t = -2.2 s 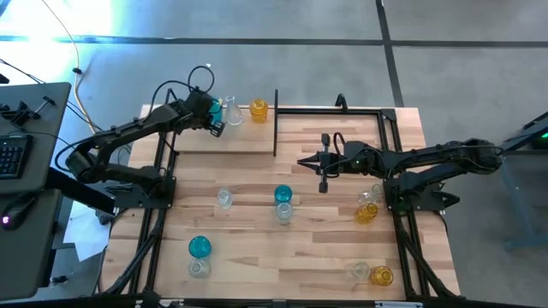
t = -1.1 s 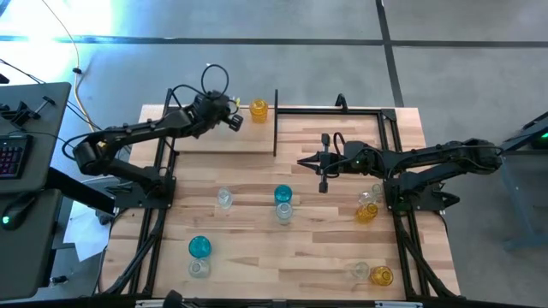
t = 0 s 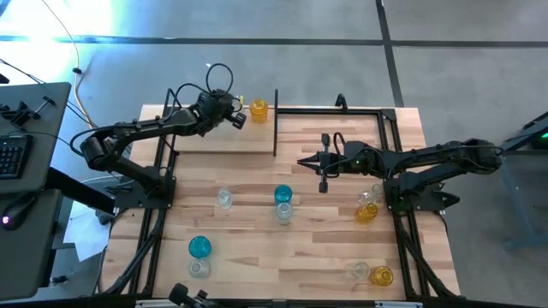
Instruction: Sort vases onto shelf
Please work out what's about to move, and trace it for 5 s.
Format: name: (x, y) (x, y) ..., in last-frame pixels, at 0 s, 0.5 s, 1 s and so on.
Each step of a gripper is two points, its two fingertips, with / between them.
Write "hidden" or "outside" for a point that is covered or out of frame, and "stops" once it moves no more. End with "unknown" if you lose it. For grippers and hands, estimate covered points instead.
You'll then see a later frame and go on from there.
robot's left gripper: (231, 103)/(231, 103) (232, 103)/(232, 103) (227, 112)/(227, 112) (205, 127)/(205, 127) (207, 120)/(207, 120) (209, 118)/(209, 118) (226, 127)/(226, 127) (254, 150)/(254, 150) (258, 165)/(258, 165) stops
robot's right gripper: (297, 163)/(297, 163) (297, 163)/(297, 163) (297, 163)/(297, 163) (297, 163)/(297, 163) (297, 163)/(297, 163) (297, 163)/(297, 163) (297, 163)/(297, 163) (310, 197)/(310, 197) (352, 235)/(352, 233) (366, 271)/(372, 256) (361, 268)/(365, 257)

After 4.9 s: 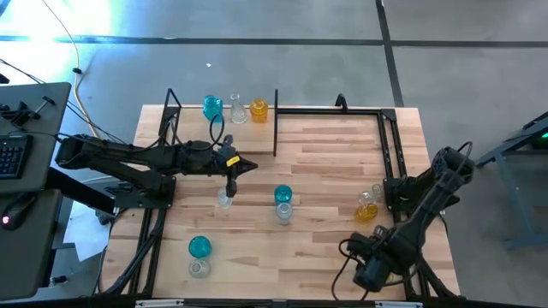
clear glass vase: (357, 271) hidden hidden hidden hidden hidden hidden (296, 222) (294, 221) (292, 221) (290, 218)
robot's left gripper: (258, 166)/(258, 166) (262, 173)/(262, 173) (273, 190)/(273, 190) (274, 196)/(273, 199) (272, 202)/(271, 204) (271, 202)/(270, 205) (273, 219)/(270, 224) (300, 220)/(295, 235) (310, 222)/(304, 238) (311, 221)/(305, 237) (309, 226)/(305, 236)
robot's right gripper: (361, 268)/(367, 255) (355, 260)/(355, 259) (340, 241)/(340, 241) (348, 264)/(351, 254) (340, 258)/(341, 253) (336, 250)/(336, 250) (321, 229)/(321, 229) (314, 223)/(314, 223) (310, 222)/(310, 222) (305, 217)/(305, 217) (303, 217)/(303, 217)

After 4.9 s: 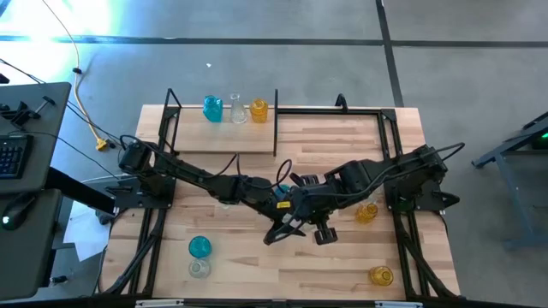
clear glass vase: (292, 221) (284, 205) (277, 189) (261, 169) (219, 134) (199, 118) (195, 119) stops
robot's left gripper: (309, 226)/(305, 236) (308, 226)/(304, 236) (305, 209)/(302, 219) (267, 164)/(268, 175) (215, 120)/(223, 127) (198, 115)/(207, 118) stops
robot's right gripper: (303, 217)/(303, 217) (302, 217)/(301, 213) (309, 200)/(309, 193) (303, 201)/(303, 201) (304, 192)/(304, 192) stops

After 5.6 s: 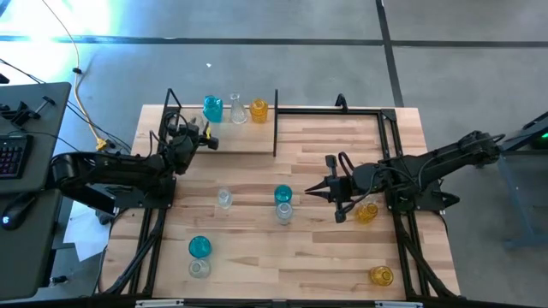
robot's left gripper: (197, 119)/(209, 122) (194, 117)/(206, 121) (189, 112)/(201, 116) (188, 101)/(201, 105) (218, 136)/(221, 139) (205, 146)/(205, 146) (193, 136)/(193, 136) (189, 126)/(189, 126) (199, 129)/(199, 129) (192, 120)/(192, 120) (191, 115)/(191, 115)

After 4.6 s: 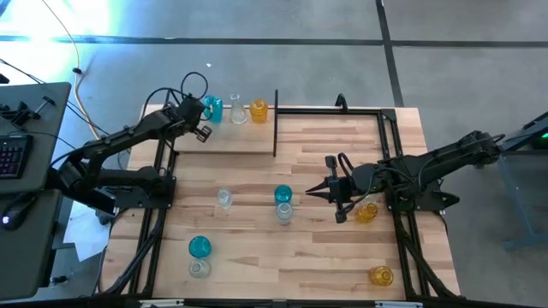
robot's left gripper: (192, 119)/(192, 119) (192, 114)/(192, 114) (192, 111)/(192, 111) (192, 109)/(192, 109) (194, 114)/(194, 114) (211, 126)/(211, 126) (240, 155)/(240, 155) (241, 168)/(241, 168) (241, 171)/(241, 173) stops
robot's right gripper: (306, 193)/(306, 193) (306, 193)/(306, 193) (306, 193)/(306, 193) (306, 193)/(306, 193) (307, 193)/(307, 193) (305, 197)/(305, 197) (307, 202)/(307, 201) (292, 219)/(292, 204) (282, 217)/(285, 203) stops

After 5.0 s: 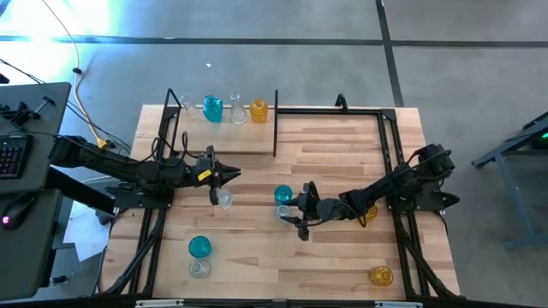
clear ribbed glass vase: (283, 215) (283, 215) (283, 216) (283, 216) (282, 217) (280, 218) (279, 219) (272, 215) (267, 214) stops
robot's left gripper: (241, 171)/(241, 173) (241, 171)/(241, 173) (241, 171)/(241, 173) (241, 171)/(241, 173) (241, 171)/(241, 173) (241, 171)/(241, 174) (245, 186)/(245, 190) (263, 201)/(262, 214) (264, 209)/(260, 222) (265, 205)/(262, 218) (270, 208)/(268, 219)
robot's right gripper: (280, 217)/(282, 205) (280, 217)/(282, 205) (279, 220)/(280, 207) (279, 220)/(280, 208) (279, 218)/(280, 209) (279, 218)/(280, 212) (277, 219)/(277, 213) (264, 218)/(264, 211) (262, 215)/(262, 208) (258, 211)/(258, 204) (258, 212)/(257, 205)

